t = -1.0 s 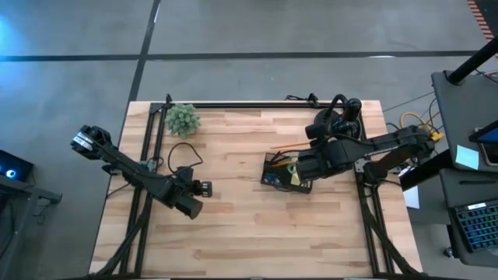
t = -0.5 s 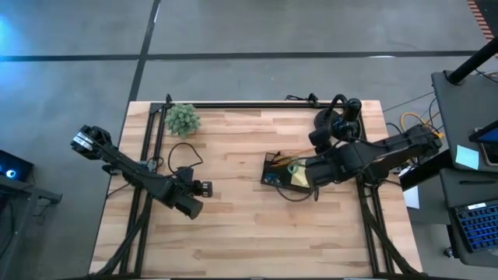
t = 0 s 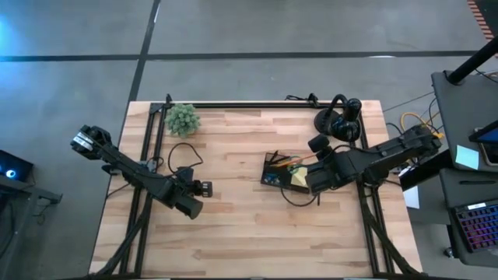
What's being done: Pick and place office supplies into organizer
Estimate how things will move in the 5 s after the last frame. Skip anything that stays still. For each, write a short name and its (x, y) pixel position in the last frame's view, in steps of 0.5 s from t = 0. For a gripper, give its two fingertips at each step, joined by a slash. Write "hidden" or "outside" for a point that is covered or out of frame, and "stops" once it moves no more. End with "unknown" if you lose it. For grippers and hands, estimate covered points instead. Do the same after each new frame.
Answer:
orange pencil: (303, 158) (293, 159) (286, 163) stops
robot's left gripper: (203, 185)/(203, 185) (203, 184)/(203, 184) (204, 184)/(204, 184) (223, 186)/(223, 186) (213, 142)/(213, 142) (208, 142)/(208, 142) (199, 146)/(199, 146) (184, 147)/(184, 147) (194, 151)/(194, 151) stops
robot's right gripper: (322, 152)/(322, 152) (316, 148)/(316, 148) (307, 154)/(303, 149) (309, 158)/(313, 149) (305, 175)/(308, 164) (313, 167)/(310, 158) (327, 158)/(326, 151) (340, 148)/(340, 142) (320, 148)/(320, 142) (326, 153)/(325, 148) (321, 164)/(319, 158)

